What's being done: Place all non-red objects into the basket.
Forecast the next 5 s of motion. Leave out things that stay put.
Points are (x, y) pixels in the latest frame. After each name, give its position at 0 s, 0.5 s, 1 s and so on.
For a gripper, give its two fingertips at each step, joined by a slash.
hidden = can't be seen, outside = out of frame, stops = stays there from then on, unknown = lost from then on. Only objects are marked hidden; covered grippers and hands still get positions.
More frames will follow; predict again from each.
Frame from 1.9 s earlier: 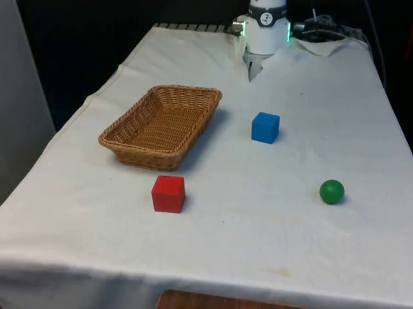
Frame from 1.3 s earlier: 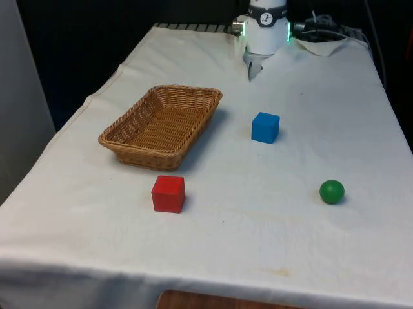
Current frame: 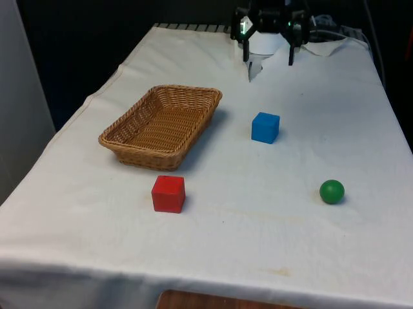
blue cube: (265, 127) (265, 127) (265, 127) (265, 127) (265, 127) (265, 127) (265, 127) (266, 128) (263, 118) (259, 106) (239, 95)
black two-finger gripper: (246, 61)/(290, 65) (245, 78)/(287, 83) (243, 93)/(284, 98) (241, 105)/(281, 112) (242, 111)/(282, 118) (248, 114)/(287, 121) (248, 123)/(286, 131) (253, 129)/(280, 135) (251, 120)/(276, 125) (247, 108)/(272, 113) (227, 97)/(252, 103)

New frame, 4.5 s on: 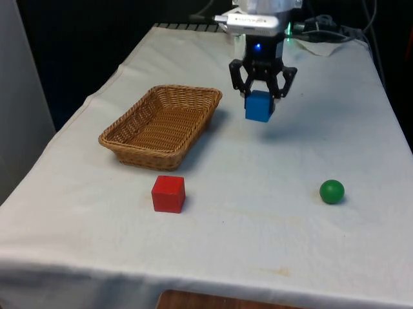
blue cube: (259, 106) (239, 95) (220, 85) (197, 82) (174, 86) (164, 100) (164, 117) (160, 124) (156, 132) stops
black two-finger gripper: (247, 108)/(272, 113) (227, 97)/(252, 103) (208, 87)/(233, 92) (186, 84)/(210, 90) (163, 87)/(186, 94) (154, 100)/(175, 107) (153, 114)/(175, 122) (146, 111)/(172, 119) (138, 107)/(170, 115) (144, 98)/(179, 106) (164, 93)/(202, 100)

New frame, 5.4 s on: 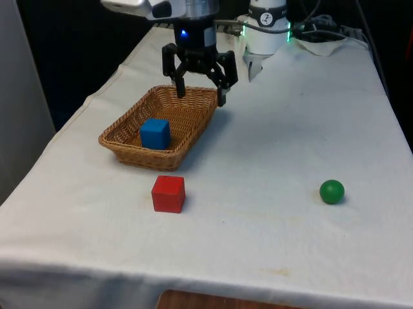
green ball: (332, 192) (332, 192) (332, 192) (332, 192) (332, 192) (332, 192) (332, 192) (332, 192) (330, 183) (328, 174) (321, 159)
black two-finger gripper: (181, 97)/(221, 106) (204, 102)/(247, 112) (229, 113)/(276, 122) (256, 123)/(305, 134) (284, 141)/(337, 152) (303, 159)/(357, 170) (303, 177)/(354, 190) (307, 190)/(359, 203) (309, 185)/(351, 196) (310, 180)/(343, 188) (305, 166)/(332, 173)

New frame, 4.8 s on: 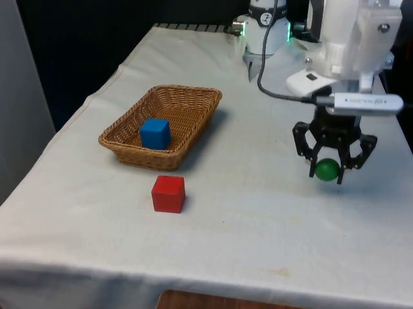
green ball: (327, 169) (311, 144) (294, 125) (277, 114) (266, 107) (252, 99) (234, 93) (215, 90) (198, 92) (182, 100) (171, 108)
black two-finger gripper: (311, 176)/(339, 183) (295, 151)/(322, 158) (279, 132)/(305, 139) (263, 121)/(287, 128) (253, 114)/(277, 119) (240, 106)/(263, 111) (223, 101)/(245, 104) (205, 98)/(226, 101) (189, 99)/(209, 101) (173, 107)/(193, 109) (162, 112)/(182, 115)

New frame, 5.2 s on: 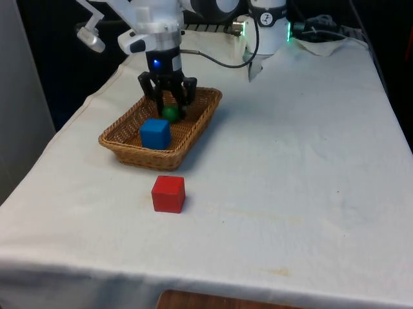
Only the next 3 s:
green ball: (170, 114) (153, 120) (147, 123) stops
black two-finger gripper: (161, 116)/(183, 118) (154, 109)/(184, 113) (153, 97)/(189, 101) (166, 84)/(204, 87) (187, 79)/(227, 80) (208, 78)/(252, 77) (221, 80)/(267, 78)

